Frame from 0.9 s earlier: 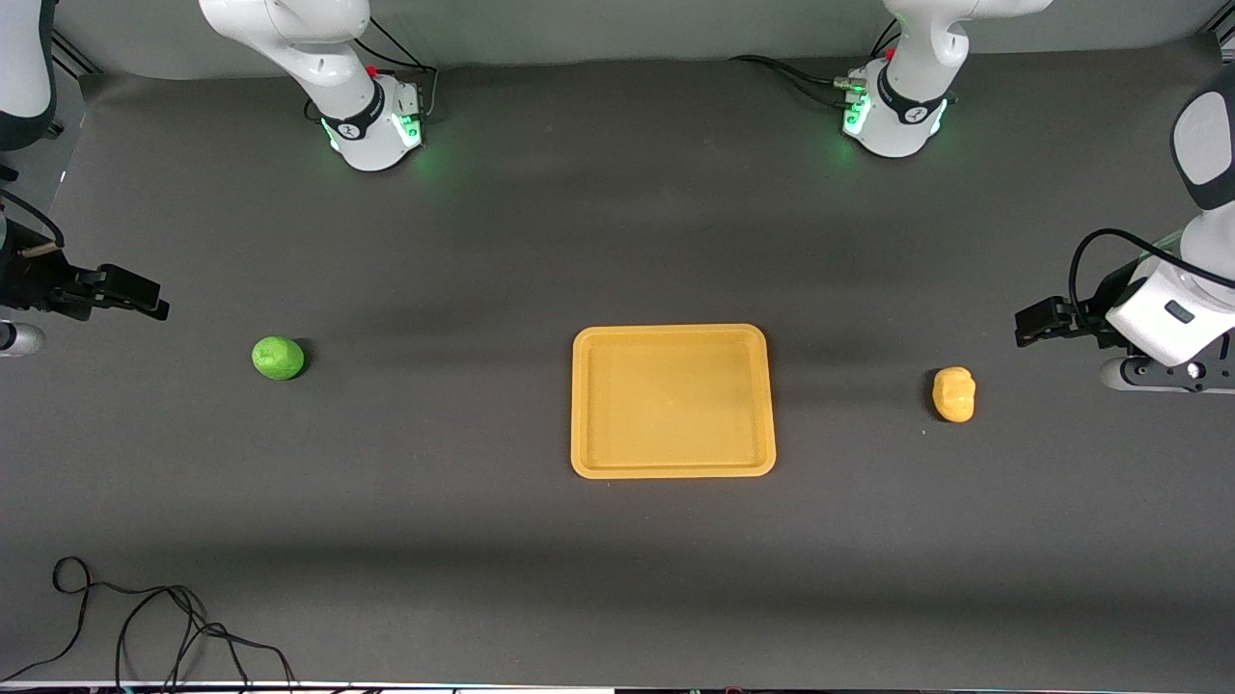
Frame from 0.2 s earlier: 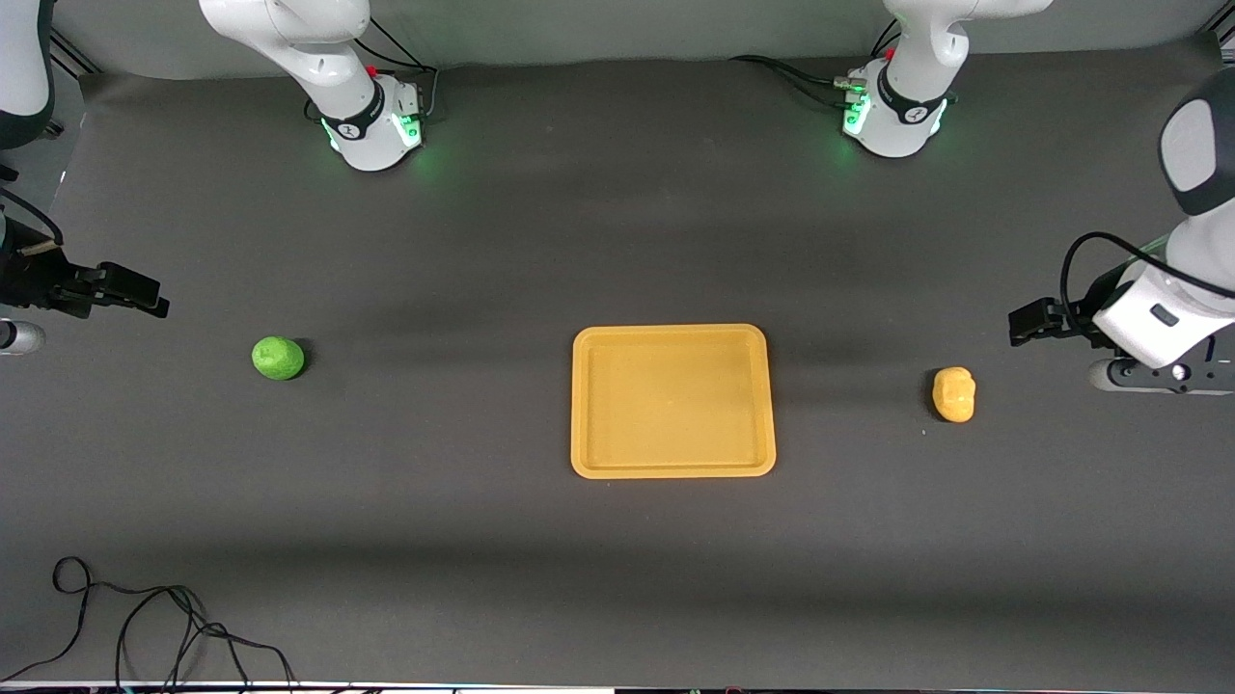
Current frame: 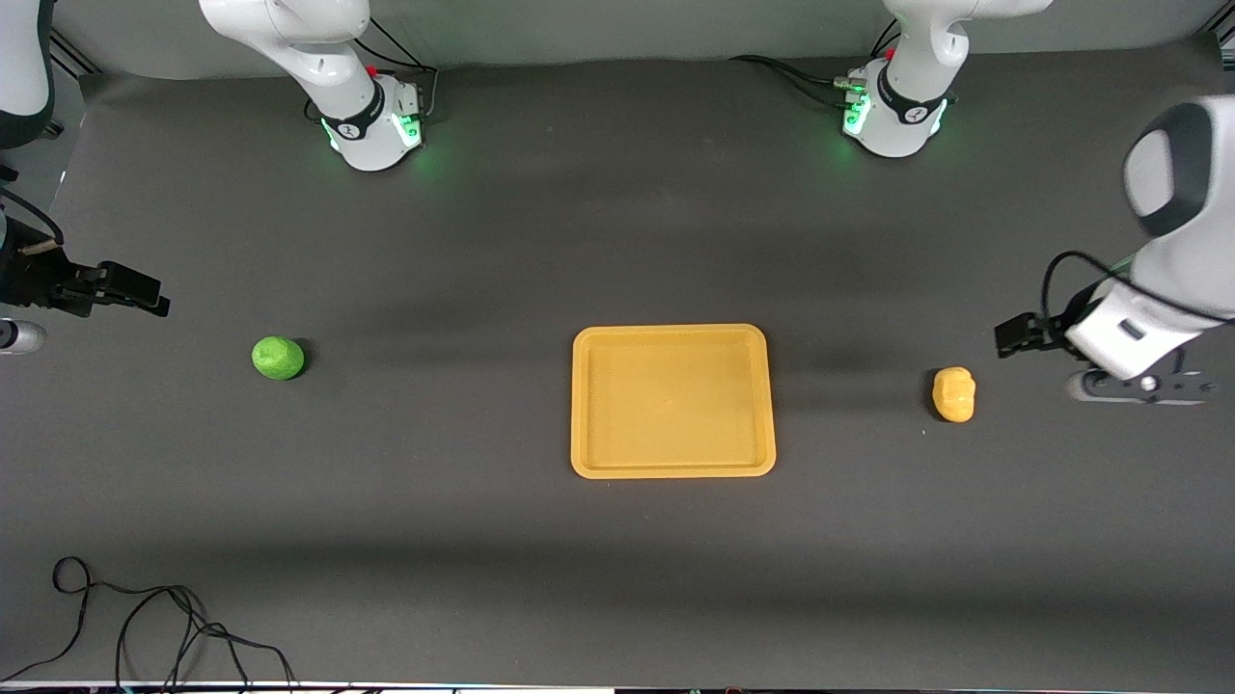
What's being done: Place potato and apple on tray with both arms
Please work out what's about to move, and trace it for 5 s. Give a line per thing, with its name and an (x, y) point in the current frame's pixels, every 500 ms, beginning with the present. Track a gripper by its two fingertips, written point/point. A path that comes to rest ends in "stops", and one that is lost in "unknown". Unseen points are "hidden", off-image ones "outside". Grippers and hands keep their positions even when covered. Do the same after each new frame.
yellow potato: (953, 393) (954, 395) (957, 400) (959, 407) (891, 411) (754, 370) (716, 377) (723, 386) stops
robot's left gripper: (1002, 352)/(1073, 353) (966, 371)/(1024, 376) (936, 384)/(986, 389) (944, 396)/(978, 400) (874, 402)/(910, 403) (732, 367)/(766, 371) (705, 378)/(737, 381) (712, 383)/(746, 386) (749, 384)/(803, 385) (886, 352)/(952, 346) (990, 302)/(1065, 302)
robot's right gripper: (93, 310)/(164, 309) (93, 310)/(164, 309) (92, 310)/(162, 309) (91, 311)/(162, 311) (73, 310)/(143, 308) (58, 284)/(126, 278) (97, 287)/(161, 280) (172, 340)/(228, 334) (227, 358)/(277, 353) (250, 358)/(298, 353) (253, 369)/(291, 364)

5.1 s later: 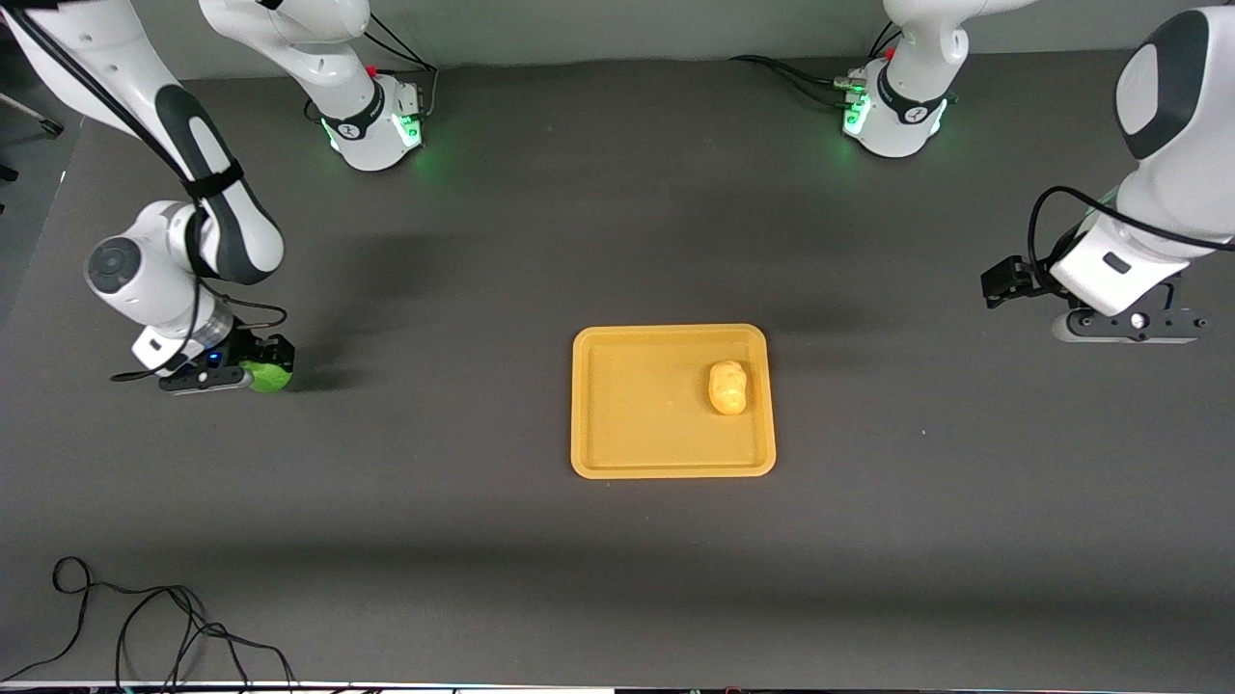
green apple: (266, 370) (192, 368) (330, 383) (555, 363) (642, 365) (652, 382) (658, 395) stops
robot's left gripper: (993, 301)/(1069, 301) (1024, 299)/(1100, 297) (1076, 292)/(1154, 292) (1063, 292)/(1140, 294) (1055, 297)/(1132, 299) (1055, 313)/(1131, 316) (1044, 327)/(1120, 330) (1037, 328)/(1099, 330) (1045, 335)/(1117, 339) (1049, 341)/(1126, 344) (1051, 340)/(1127, 344)
robot's right gripper: (247, 372)/(287, 367) (175, 369)/(224, 359) (305, 381)/(359, 376) (530, 370)/(581, 372) (626, 381)/(671, 382) (628, 395)/(669, 396) (634, 394)/(674, 395) (632, 387)/(685, 390) (550, 359)/(614, 368) (353, 346)/(426, 349) (165, 319)/(236, 318)

